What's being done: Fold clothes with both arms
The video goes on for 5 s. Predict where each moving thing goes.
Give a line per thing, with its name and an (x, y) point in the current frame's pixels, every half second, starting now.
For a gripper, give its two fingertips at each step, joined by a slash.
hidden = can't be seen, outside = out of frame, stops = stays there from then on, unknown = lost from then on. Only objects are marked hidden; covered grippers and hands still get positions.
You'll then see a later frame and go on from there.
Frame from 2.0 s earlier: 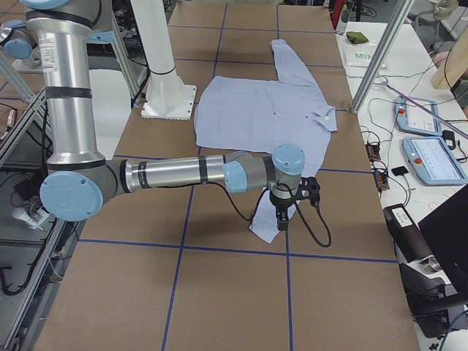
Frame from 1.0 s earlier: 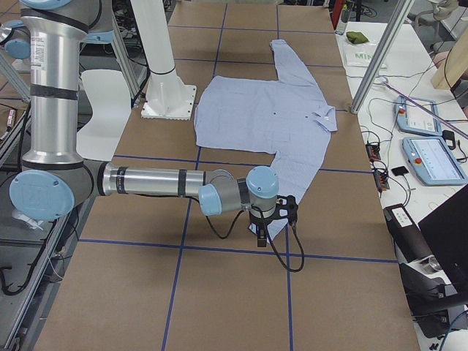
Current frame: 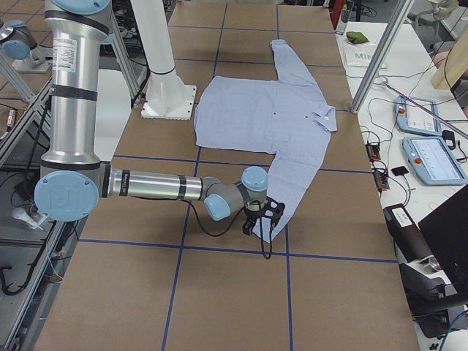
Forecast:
light blue long-sleeved shirt: (273, 122) (273, 122) (273, 122) (272, 120) (271, 118) (270, 116) (268, 112) stops
robot's left gripper: outside outside outside outside outside outside outside outside outside (277, 2)/(274, 8) (284, 20)/(284, 25)
robot's right gripper: (258, 216)/(250, 232) (258, 220)/(251, 235) (258, 223)/(254, 231) (258, 215)/(258, 215) (281, 167)/(281, 167) (295, 111)/(295, 111) (295, 79)/(295, 79) (292, 73)/(292, 73) (294, 69)/(290, 75) (296, 59)/(287, 72) (293, 79)/(285, 93)

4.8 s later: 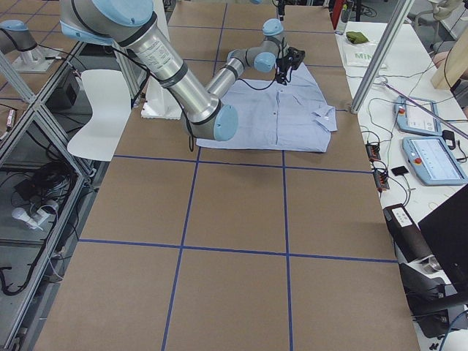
robot's left gripper: (283, 16)/(282, 21) (282, 28)/(283, 33) (280, 35)/(281, 39) (279, 39)/(279, 42) (278, 41)/(278, 42) (281, 41)/(281, 41) (292, 51)/(292, 51) (295, 74)/(295, 74) (290, 93)/(290, 93) (287, 107)/(287, 107) (291, 113)/(291, 113)
robot's right gripper: (295, 70)/(286, 84) (292, 90)/(284, 105) (290, 97)/(281, 112) (289, 98)/(281, 114) (289, 98)/(281, 114) (292, 99)/(283, 115) (294, 111)/(286, 128) (289, 129)/(282, 145) (288, 134)/(281, 150) (286, 135)/(279, 152) (282, 138)/(274, 155)

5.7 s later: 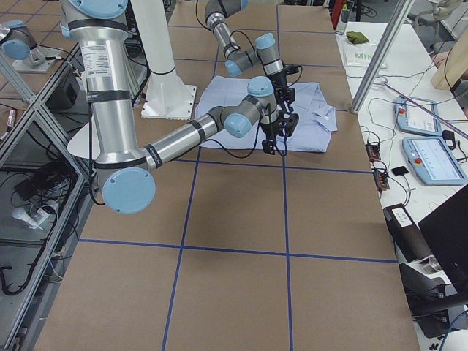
robot's left gripper: (286, 112)/(291, 112) (268, 90)/(271, 89) (261, 62)/(263, 62) (259, 58)/(260, 57) (258, 57)/(260, 57) (259, 56)/(261, 56) (259, 56)/(261, 56) (259, 56)/(261, 56) (258, 55)/(259, 55) (239, 60)/(241, 62) (227, 67)/(229, 69)
robot's right gripper: (281, 136)/(273, 153) (261, 126)/(251, 141) (221, 124)/(210, 137) (207, 130)/(195, 141) (206, 134)/(195, 144) (206, 136)/(195, 145) (204, 137)/(194, 147) (201, 142)/(198, 145) (199, 138)/(199, 139) stops

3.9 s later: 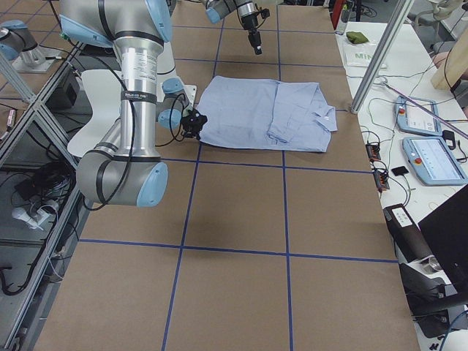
robot's left gripper: (258, 55)/(260, 55) (242, 59)/(244, 60) (228, 66)/(229, 69) (219, 72)/(220, 75) (217, 74)/(219, 77) (217, 75)/(219, 77) (217, 75)/(218, 78) (217, 77)/(218, 78) (218, 73)/(218, 73) (212, 64)/(212, 65) (207, 63)/(207, 63)

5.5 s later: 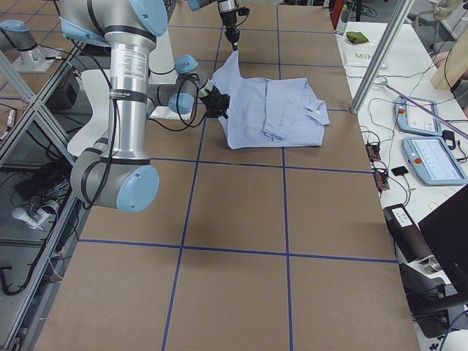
light blue long-sleeved shirt: (268, 110) (278, 110) (284, 110) (289, 111) (292, 112) (293, 112) (293, 113) (293, 113) (293, 113) (293, 113) (289, 113)
robot's left gripper: (235, 51)/(236, 51) (256, 43)/(256, 43) (279, 51)/(279, 51) (297, 57)/(297, 57) (310, 67)/(310, 67) (312, 70)/(313, 70) (312, 68)/(315, 70) (311, 65)/(314, 66) stops
robot's right gripper: (227, 118)/(226, 118) (247, 109)/(247, 109) (270, 107)/(270, 108) (296, 118)/(295, 118) (306, 135)/(306, 135) (308, 139)/(307, 139) (317, 130)/(312, 135) (297, 117)/(287, 128) (273, 129)/(263, 140) (270, 135)/(260, 145) (269, 138)/(261, 146)

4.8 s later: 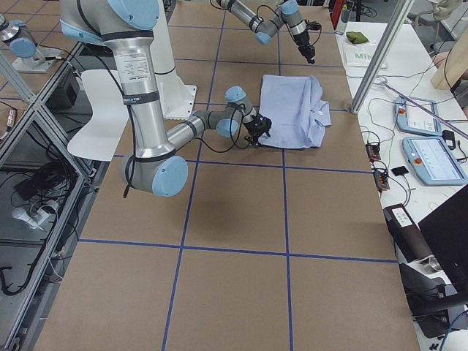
light blue long-sleeved shirt: (293, 113) (282, 114) (270, 116) (258, 117) (233, 120) (223, 121) (226, 120) (230, 119) (233, 119) (247, 113) (263, 106)
robot's left gripper: (311, 63)/(314, 64) (309, 62)/(312, 62) (308, 61)/(311, 61) (303, 61)/(306, 62) (289, 61)/(292, 61) (260, 69)/(263, 69) (249, 81)/(252, 82) (248, 85)/(251, 87) (252, 84)/(253, 84) (282, 82)/(282, 82) (307, 84)/(307, 84)
robot's right gripper: (269, 137)/(260, 146) (266, 141)/(265, 142) (255, 129)/(254, 129) (210, 108)/(210, 108) (179, 99)/(179, 100) (208, 91)/(197, 99) (238, 90)/(224, 101) (247, 95)/(232, 106) (250, 99)/(235, 110) (251, 100)/(236, 111) (254, 99)/(240, 111)

